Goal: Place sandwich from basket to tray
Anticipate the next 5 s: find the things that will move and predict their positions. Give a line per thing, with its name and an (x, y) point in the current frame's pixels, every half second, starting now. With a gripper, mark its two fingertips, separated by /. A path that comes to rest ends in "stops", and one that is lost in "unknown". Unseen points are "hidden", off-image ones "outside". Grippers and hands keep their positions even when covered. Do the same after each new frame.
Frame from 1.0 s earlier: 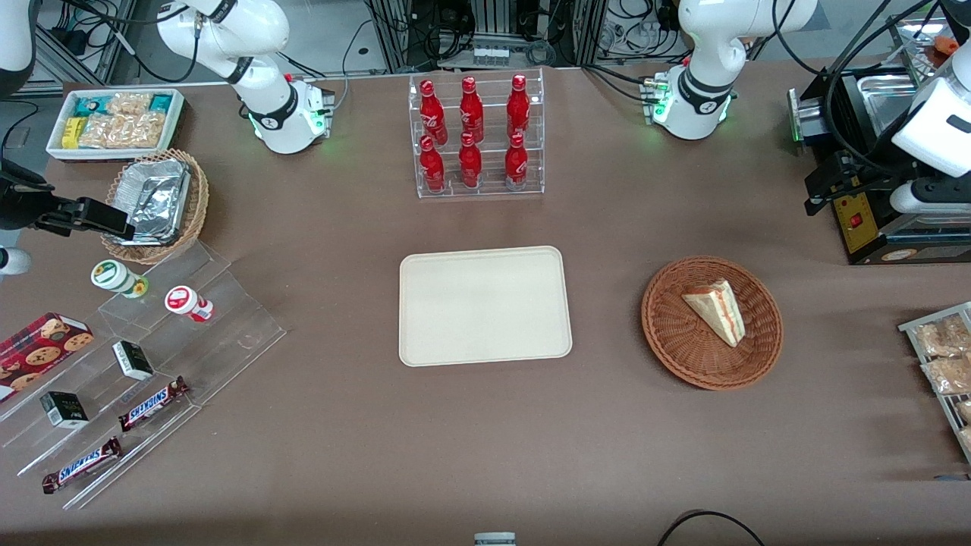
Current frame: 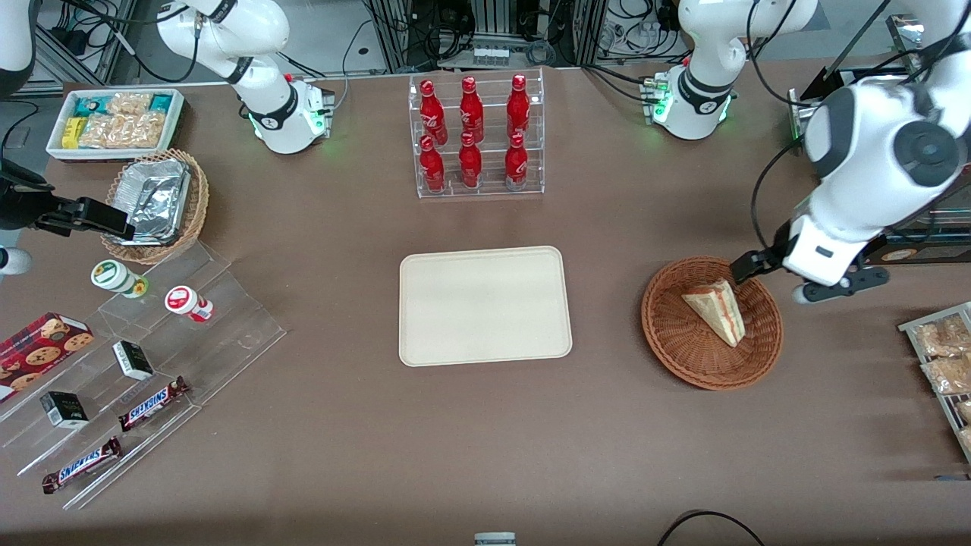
triangular sandwich: (718, 311) (718, 311) (718, 311) (717, 311) (715, 311) (712, 311) (661, 309) (582, 306) (502, 302) (490, 300) (488, 298)
gripper: (738, 280)/(784, 268) (717, 290)/(754, 272) (705, 298)/(739, 280) (702, 306)/(732, 289) (710, 308)/(722, 301) (723, 296)/(731, 292) (644, 290)/(653, 288) (546, 283)/(555, 283) (491, 287)/(499, 287) stops

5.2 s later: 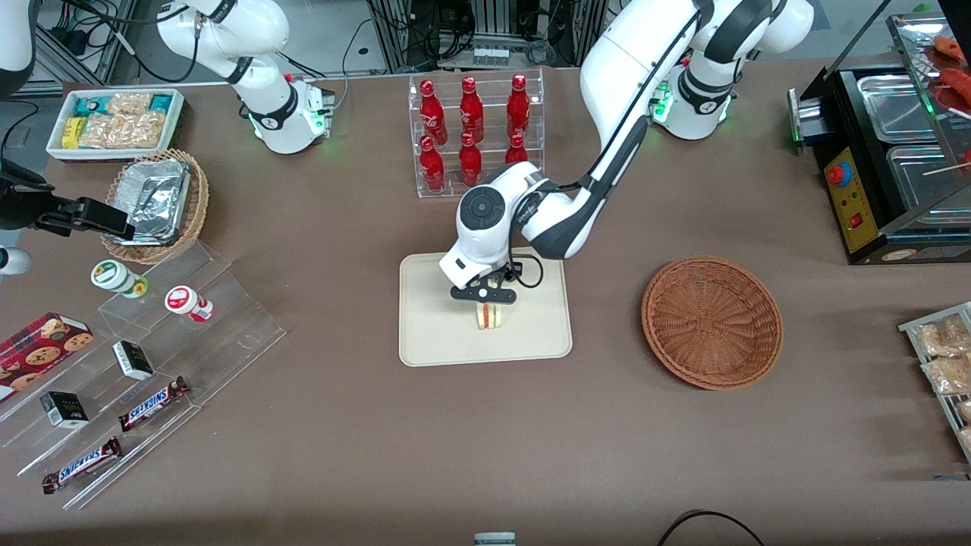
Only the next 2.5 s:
gripper: (481, 281)/(497, 282) (465, 287)/(506, 287) (497, 282)/(546, 276) (602, 279)/(656, 265) (699, 276)/(757, 264) (794, 242)/(858, 239)

